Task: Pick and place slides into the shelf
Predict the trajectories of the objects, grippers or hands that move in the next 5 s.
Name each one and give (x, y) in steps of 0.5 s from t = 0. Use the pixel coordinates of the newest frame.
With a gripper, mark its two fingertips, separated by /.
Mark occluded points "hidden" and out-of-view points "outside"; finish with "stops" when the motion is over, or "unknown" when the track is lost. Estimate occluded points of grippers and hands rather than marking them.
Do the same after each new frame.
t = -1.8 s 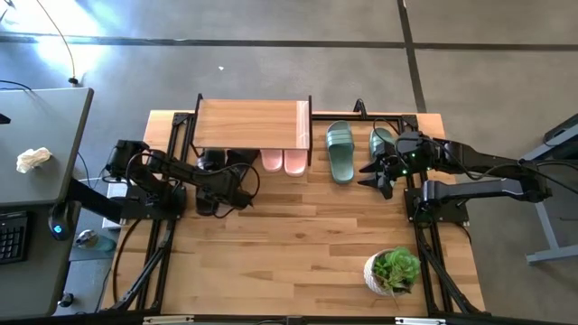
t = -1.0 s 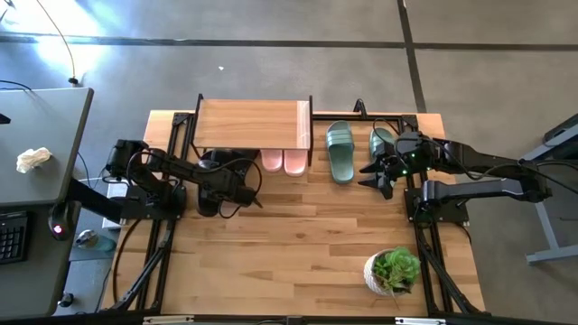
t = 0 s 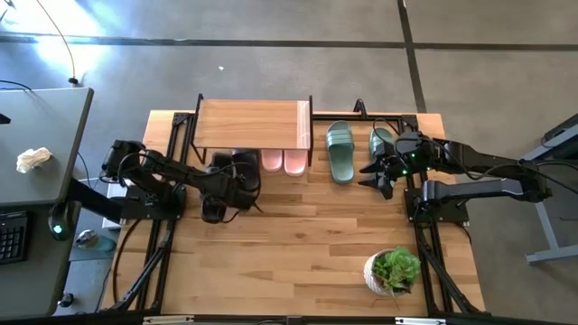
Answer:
black slide sandal: (218, 188) (218, 183) (219, 183) (219, 183) (219, 183) (219, 183) (219, 182) (219, 175) (219, 168) (218, 155) (218, 152)
robot's left gripper: (221, 173)/(221, 173) (219, 169)/(219, 173) (217, 169)/(218, 178) (213, 176)/(215, 188) (236, 228)/(237, 230) (221, 236)/(222, 237) (219, 227)/(219, 227) (223, 207)/(223, 207) (222, 194)/(222, 194) (221, 187)/(221, 187) (221, 188)/(221, 188)

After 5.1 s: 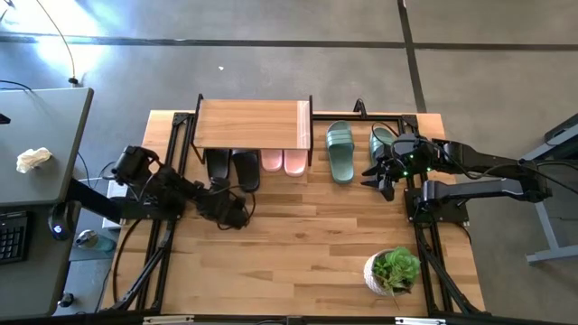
black slide sandal: (246, 161) (246, 161) (246, 161) (246, 161) (245, 154) (245, 148) stops
robot's left gripper: (221, 190)/(221, 190) (239, 221)/(239, 221) (252, 217)/(252, 217) (252, 199)/(252, 199) (251, 189)/(251, 189) (249, 179)/(249, 179) (248, 176)/(249, 176) (252, 188)/(252, 188) (224, 203)/(224, 203) (216, 191)/(216, 191) (214, 187)/(214, 187)

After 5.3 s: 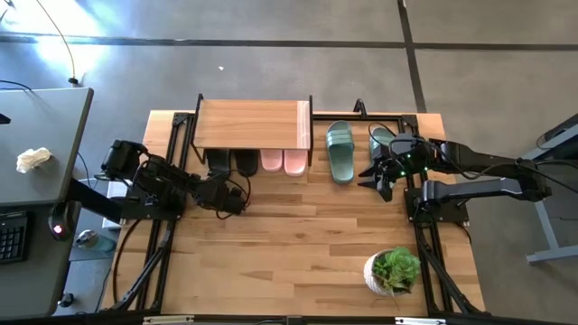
green slide sandal: (340, 152) (340, 152) (340, 152) (340, 152) (340, 152) (341, 152) (341, 152) (340, 158) (344, 175) (339, 194) (309, 203)
robot's left gripper: (217, 184)/(217, 184) (218, 183)/(218, 183) (234, 199)/(234, 199) (259, 243)/(259, 243) (266, 272)/(266, 273) (266, 272)/(266, 272) (266, 272)/(266, 272) (266, 272)/(266, 272) (267, 272)/(267, 272) (283, 253)/(282, 255) (293, 230)/(291, 247)
robot's right gripper: (358, 184)/(358, 177) (358, 185)/(358, 177) (355, 177)/(357, 168) (342, 158)/(346, 147) (339, 153)/(343, 143) (341, 146)/(346, 136) (345, 142)/(348, 136) (343, 144)/(343, 144) (352, 158)/(352, 158) (347, 179)/(348, 179) (313, 182)/(313, 182)

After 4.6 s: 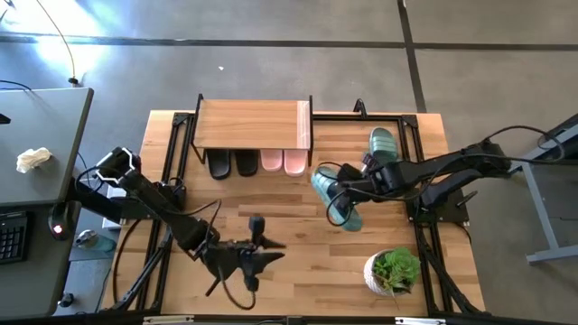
green slide sandal: (336, 198) (303, 204) (291, 210) (288, 213) (286, 215) (287, 216) (289, 219) (296, 225) stops
robot's left gripper: (287, 247)/(286, 253) (293, 232)/(292, 250) (293, 231)/(292, 246) (293, 230)/(293, 246) (295, 230)/(295, 242) (295, 231)/(296, 240) (297, 234)/(298, 243) (294, 241)/(294, 249) (285, 252)/(285, 254) (279, 249)/(279, 251) (278, 250)/(278, 250)
robot's right gripper: (342, 180)/(342, 180) (306, 184)/(306, 184) (294, 189)/(294, 189) (289, 195)/(289, 195) (287, 196)/(287, 196) (288, 197)/(288, 197) (288, 202)/(288, 202) (288, 211)/(288, 202) (317, 211)/(316, 202) (320, 236)/(318, 226) (309, 218)/(310, 210)

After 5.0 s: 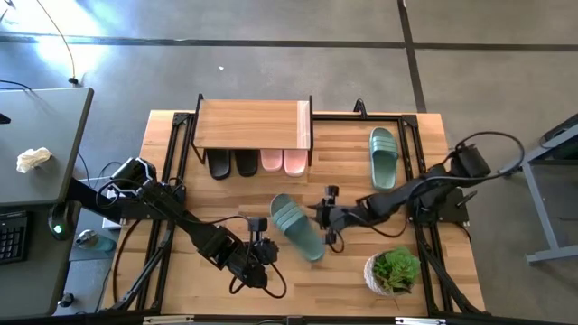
green slide sandal: (297, 227) (298, 225) (300, 222) (291, 227) (274, 197) (267, 117) (263, 106) (261, 106) (262, 112) (263, 117) (264, 117)
robot's left gripper: (278, 250)/(278, 250) (278, 251)/(278, 251) (270, 257)/(270, 258) (248, 288)/(248, 288) (238, 296)/(238, 296) (241, 264)/(241, 264) (242, 211)/(242, 211) (240, 207)/(240, 207) (238, 206)/(238, 206) stops
robot's right gripper: (309, 218)/(310, 210) (301, 219)/(302, 211) (298, 210)/(299, 208) (290, 215)/(290, 215) (277, 188)/(277, 188) (284, 91)/(284, 91) (274, 82)/(274, 82) (276, 87)/(276, 87) (279, 98)/(279, 98) (277, 108)/(277, 108) (277, 109)/(277, 109)

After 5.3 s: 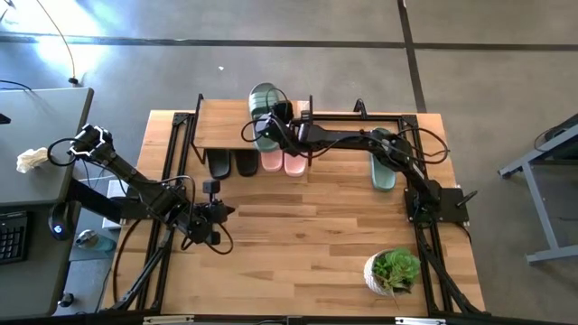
robot's right gripper: (278, 107)/(278, 107) (276, 108)/(281, 108) (273, 111)/(280, 110) (272, 115)/(279, 111) (285, 128)/(286, 127) (286, 138)/(286, 138) (283, 144)/(283, 144) (279, 149)/(279, 149) (306, 146)/(306, 146) (348, 148)/(348, 148) (374, 166)/(374, 166)

